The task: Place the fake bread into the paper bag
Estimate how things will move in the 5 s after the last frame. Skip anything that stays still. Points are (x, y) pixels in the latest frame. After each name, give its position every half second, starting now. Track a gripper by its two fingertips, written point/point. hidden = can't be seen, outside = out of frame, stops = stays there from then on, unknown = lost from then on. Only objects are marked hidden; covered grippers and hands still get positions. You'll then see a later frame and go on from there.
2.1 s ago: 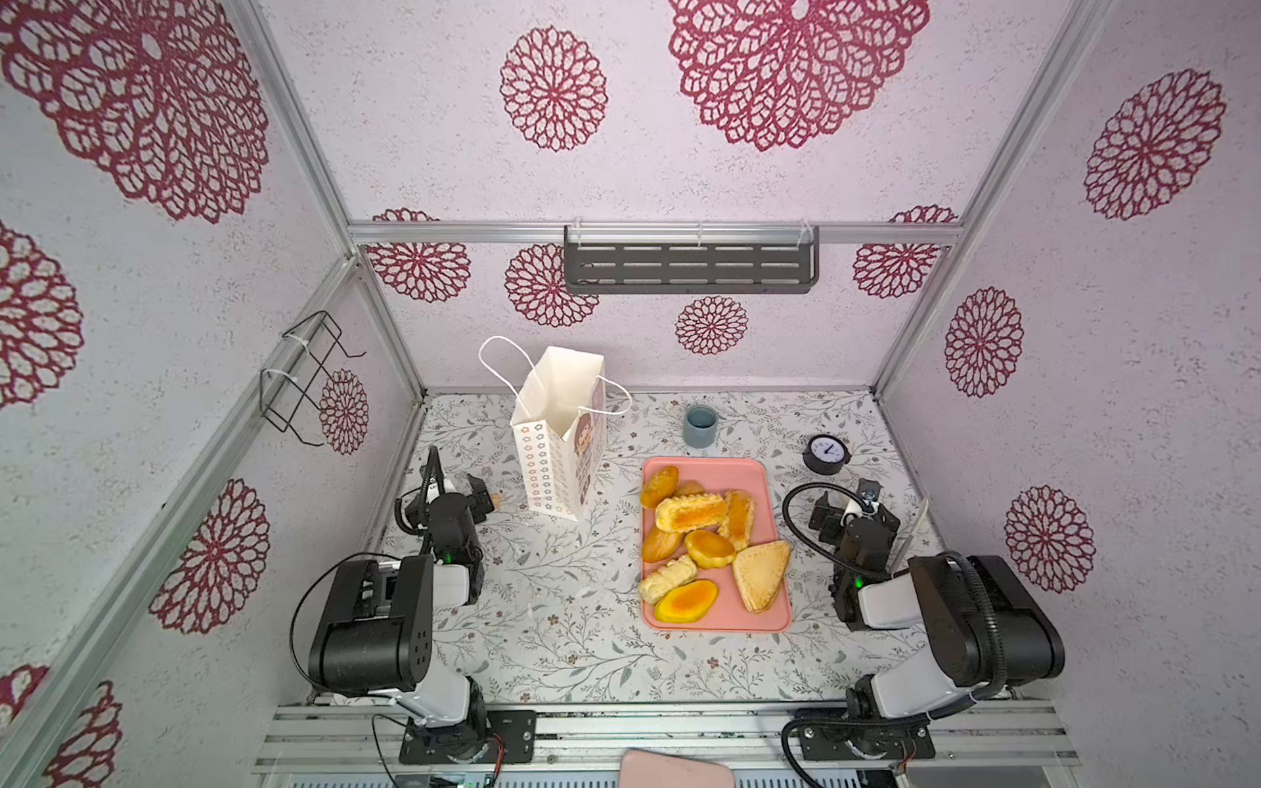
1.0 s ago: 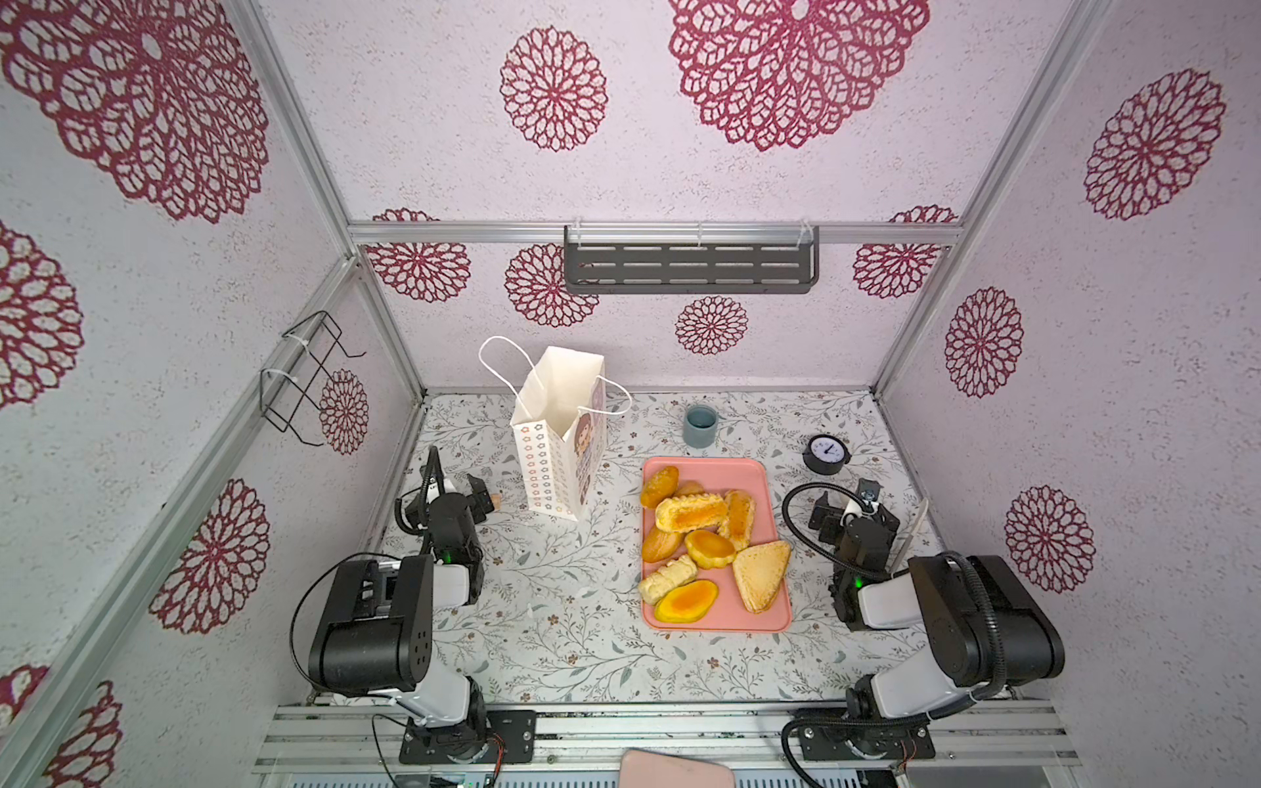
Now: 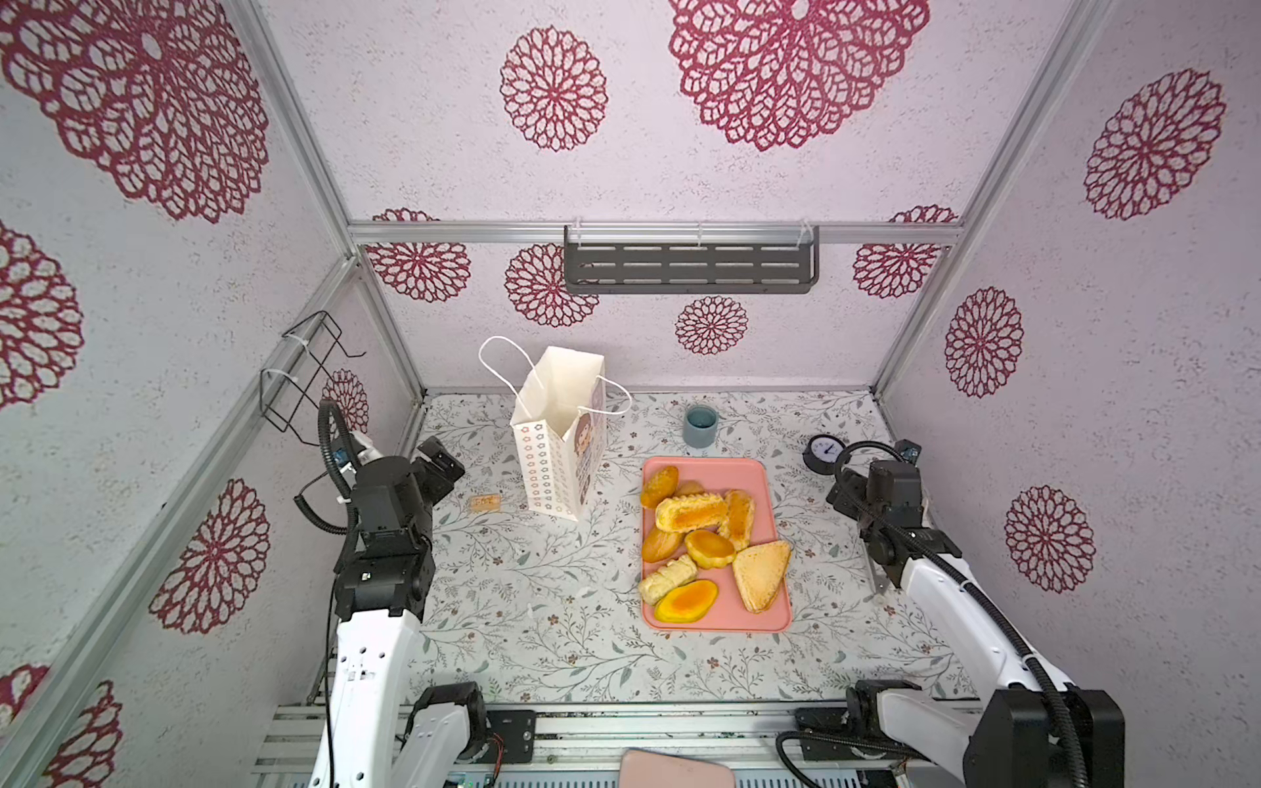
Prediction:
white paper bag: (560, 433) (560, 433) (560, 433) (560, 433) (560, 433) (561, 433) (564, 443) (564, 467) (564, 491) (555, 493) (552, 494)
robot's left gripper: (389, 480)/(434, 441) (527, 505)/(576, 488) (558, 505)/(604, 492) (542, 497)/(594, 487) (453, 392)/(503, 380) (498, 396)/(535, 389) (530, 405)/(538, 404) (525, 430)/(526, 429) (532, 479)/(533, 478) (504, 486)/(532, 475) (475, 489)/(522, 470)
robot's right gripper: (842, 478)/(881, 498) (857, 519)/(903, 553) (855, 540)/(900, 573) (856, 547)/(902, 578) (858, 540)/(902, 571) (857, 535)/(900, 565) (856, 531)/(897, 560) (854, 534)/(902, 566) (852, 547)/(898, 574) (855, 544)/(900, 568) (861, 547)/(892, 564)

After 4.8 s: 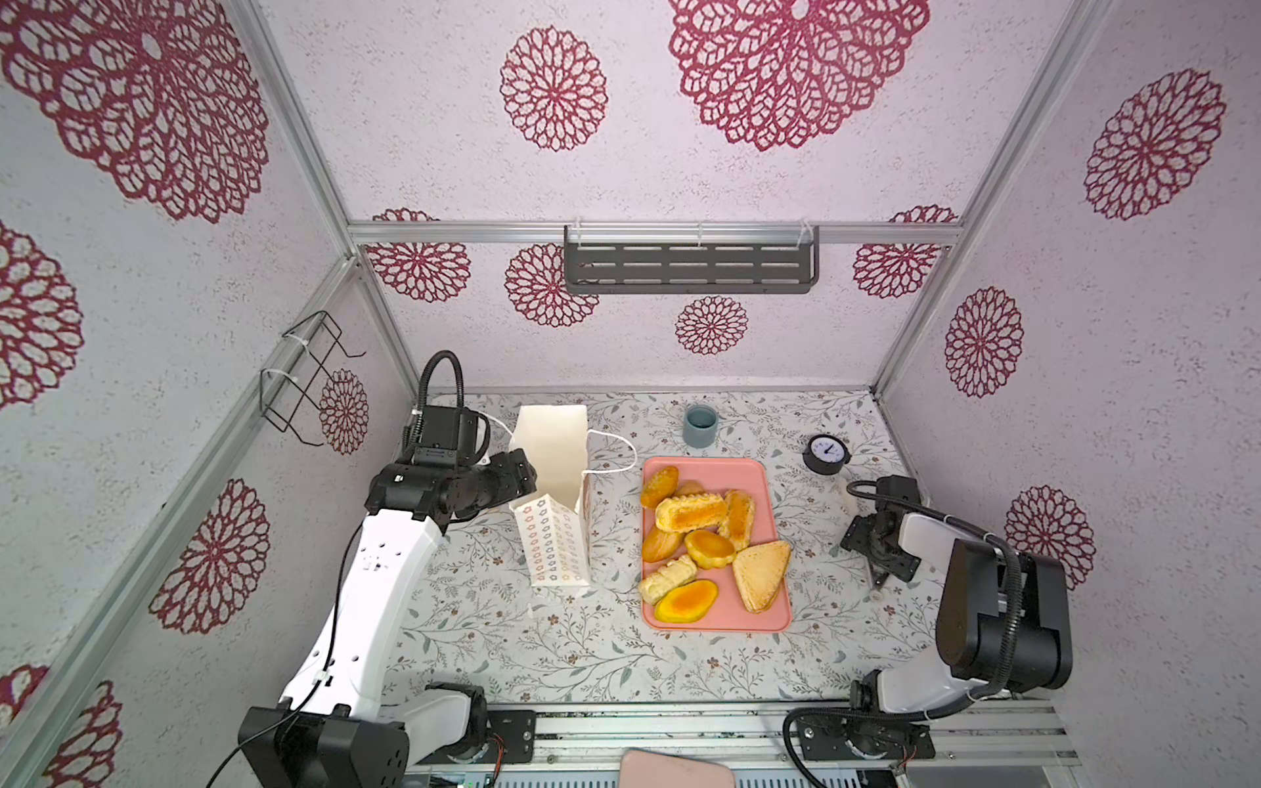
white-tipped tongs: (863, 536) (869, 524) (803, 444) (734, 416) (718, 414) (709, 424) (715, 426) (709, 410) (703, 415) (696, 406) (694, 408)
robot's left gripper: (490, 492)/(533, 474) (434, 462)/(487, 442) (535, 413)/(582, 403) (650, 408)/(691, 403) (671, 410)/(708, 400) (700, 405)/(721, 394) (714, 399)/(720, 395) (713, 387)/(716, 384) (714, 391)/(717, 388) (707, 375)/(709, 372) (704, 378)/(707, 375)
robot's right gripper: (856, 545)/(897, 567) (873, 540)/(891, 550) (804, 459)/(816, 465) (724, 438)/(729, 441) (712, 437)/(719, 438) (704, 447)/(713, 445) (701, 448)/(739, 437) (699, 442)/(717, 438) (682, 443)/(692, 442) (678, 442)/(692, 441) (666, 439)/(681, 439)

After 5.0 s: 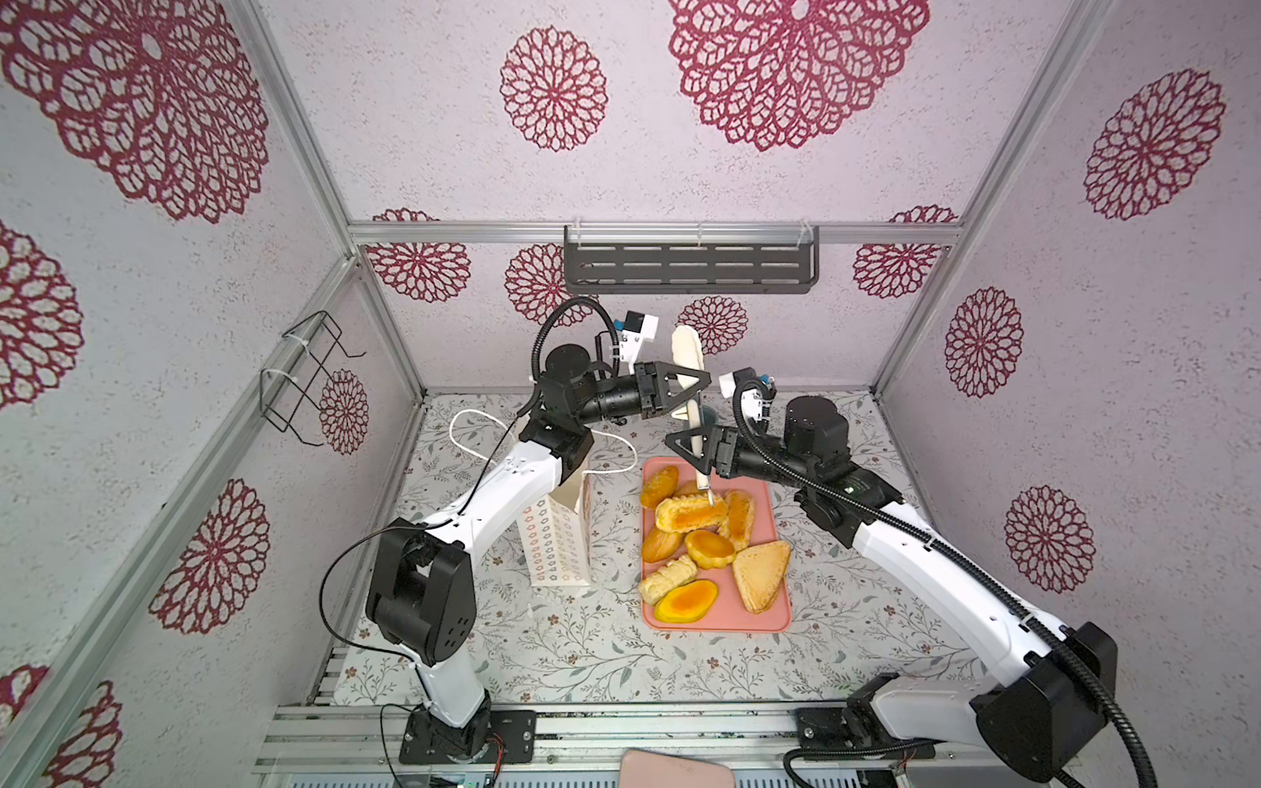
white-tipped tongs: (694, 408) (696, 413) (699, 418) (702, 424) (750, 455) (768, 513) (791, 558) (795, 594) (785, 606) stops
robot's left gripper: (704, 378)/(707, 375) (701, 380)/(704, 376) (699, 379)/(703, 373) (652, 377)/(673, 360) (490, 395)/(549, 379) (424, 479)/(482, 454) (446, 491)/(499, 467) (449, 491)/(502, 468) (452, 491)/(502, 467) (480, 497)/(522, 474) (489, 500)/(524, 479)
robot's right gripper: (666, 439)/(681, 439) (667, 433)/(679, 434) (667, 433)/(675, 434) (683, 449)/(692, 449) (742, 486)/(760, 485) (763, 543)/(788, 542) (786, 591)/(815, 595) (790, 632)/(821, 640) (776, 643)/(806, 653) stops

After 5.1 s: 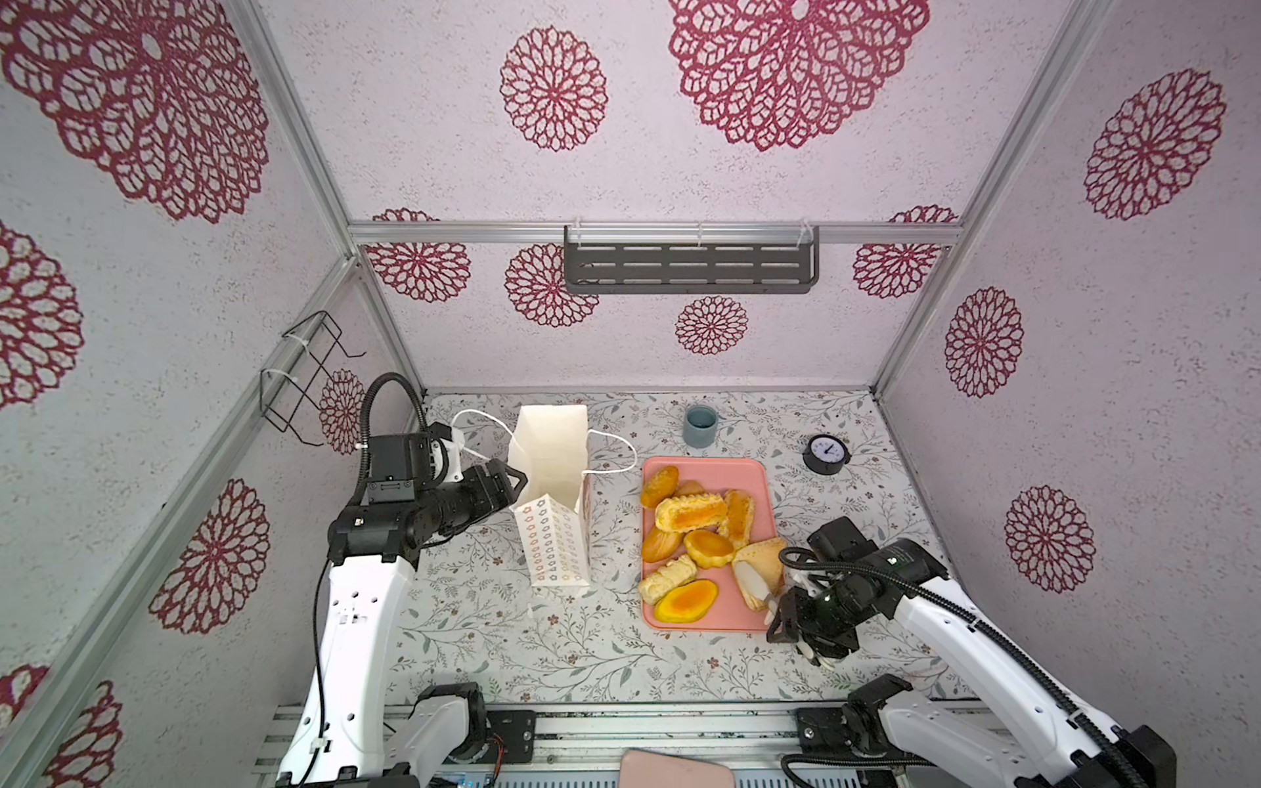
white-tipped tongs: (778, 605) (778, 611) (788, 599) (739, 499) (641, 447) (584, 456) (590, 479) (598, 482) (610, 471) (672, 514) (746, 570)
triangular bread: (761, 567) (763, 565) (770, 544) (718, 433) (604, 374) (536, 386) (540, 413) (546, 420) hidden hidden hidden
robot's left gripper: (489, 499)/(524, 478) (490, 496)/(523, 476) (496, 490)/(521, 473) (506, 485)/(523, 474) (517, 480)/(525, 475) (517, 478)/(520, 477) (513, 475)/(515, 474) (511, 476)/(514, 474) (510, 477)/(514, 475) (498, 480)/(526, 464) (493, 477)/(527, 458)
robot's right gripper: (769, 639)/(797, 650) (768, 644)/(789, 654) (778, 628)/(793, 635) (755, 529)/(767, 534) (604, 451)/(616, 451) (579, 484)/(591, 483) (590, 518)/(604, 516) (588, 517)/(609, 513) (596, 507)/(616, 504) (702, 523)/(721, 523) (747, 601)/(769, 604)

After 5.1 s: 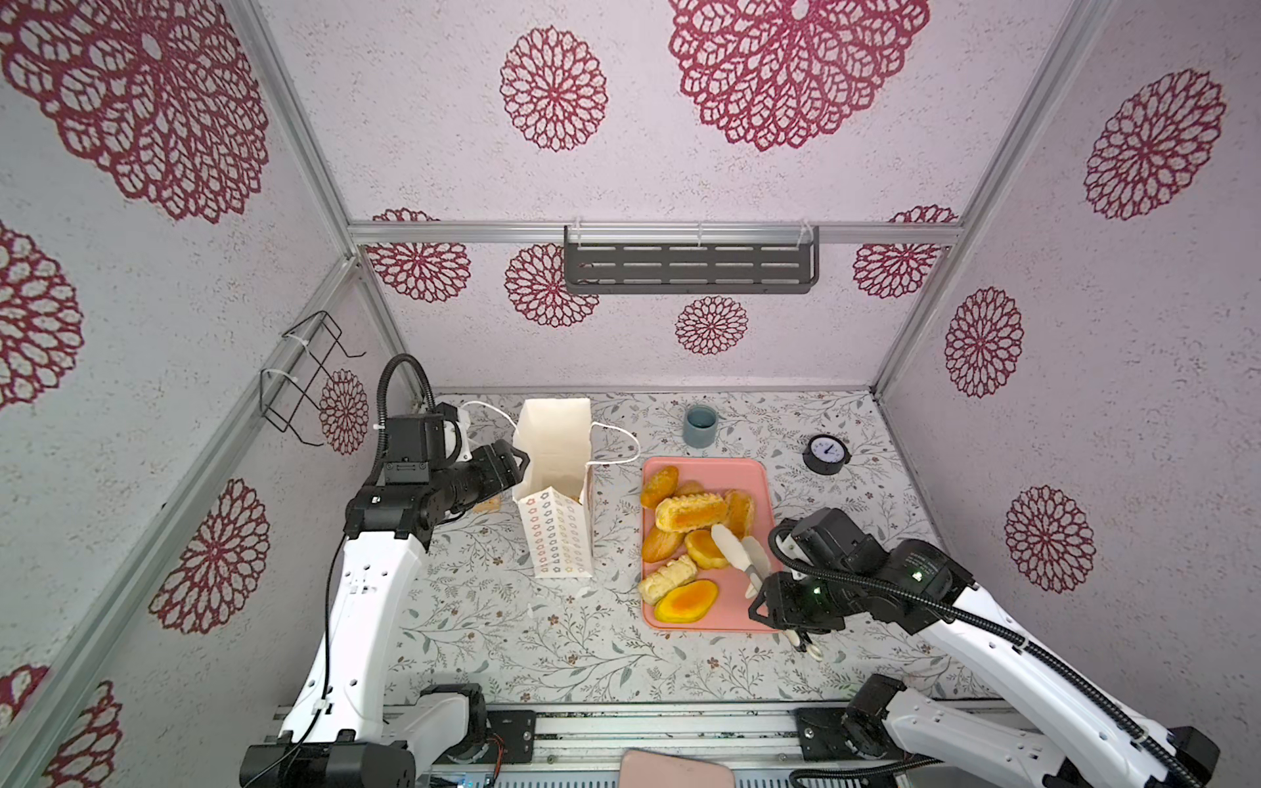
white-tipped tongs: (761, 581) (752, 596) (749, 589) (743, 581) (744, 582) (752, 590) (757, 577) (738, 501) (685, 441) (631, 453) (625, 461)
round orange bun: (709, 548) (709, 548) (708, 548) (705, 548) (706, 547) (709, 542) (715, 521) (693, 441) (631, 375) (568, 399) (564, 414)
robot's left gripper: (493, 477)/(527, 458) (493, 479)/(526, 461) (495, 480)/(526, 461) (495, 479)/(526, 460) (495, 479)/(527, 461) (495, 479)/(527, 461) (498, 477)/(525, 461) (504, 475)/(522, 464) (510, 473)/(521, 466) stops
robot's right gripper: (751, 614)/(774, 617) (740, 633)/(765, 641) (733, 619)/(752, 634) (725, 609)/(740, 625) (723, 608)/(737, 622) (732, 615)/(740, 625) (740, 603)/(748, 611) (726, 526)/(734, 531) (660, 465)/(667, 467) (619, 485)/(629, 485) (617, 495)/(631, 494)

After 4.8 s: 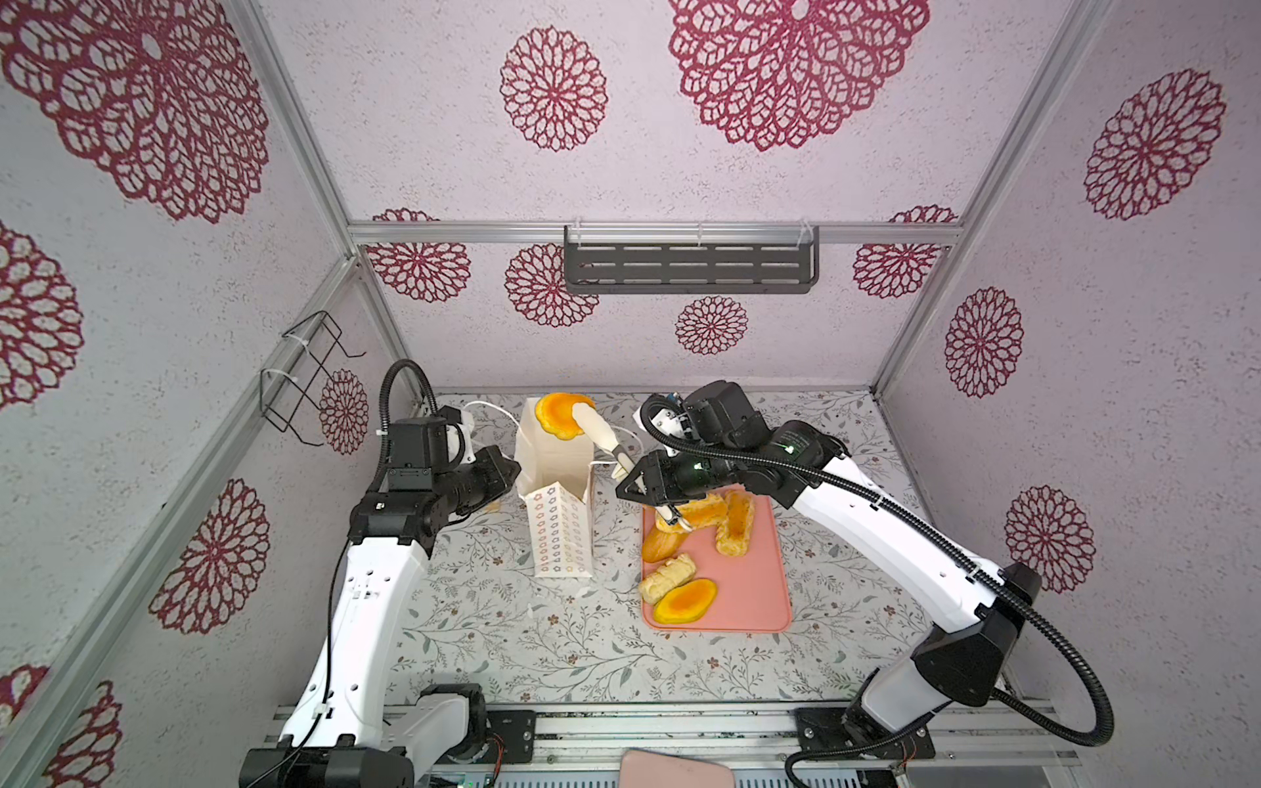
white-tipped tongs: (625, 461) (626, 462) (631, 460) (699, 450) (740, 487) (763, 522) (768, 546) (760, 571) (755, 599) (750, 619) (741, 623)
robot's right gripper: (618, 492)/(629, 492) (616, 495)/(631, 494) (620, 492)/(635, 491) (684, 470)/(698, 471) (730, 515)/(745, 519) (748, 547)/(764, 551) (758, 575)/(774, 579) (755, 604)/(773, 609) (744, 632)/(761, 639) (746, 659)/(763, 667) (733, 657)/(748, 664)

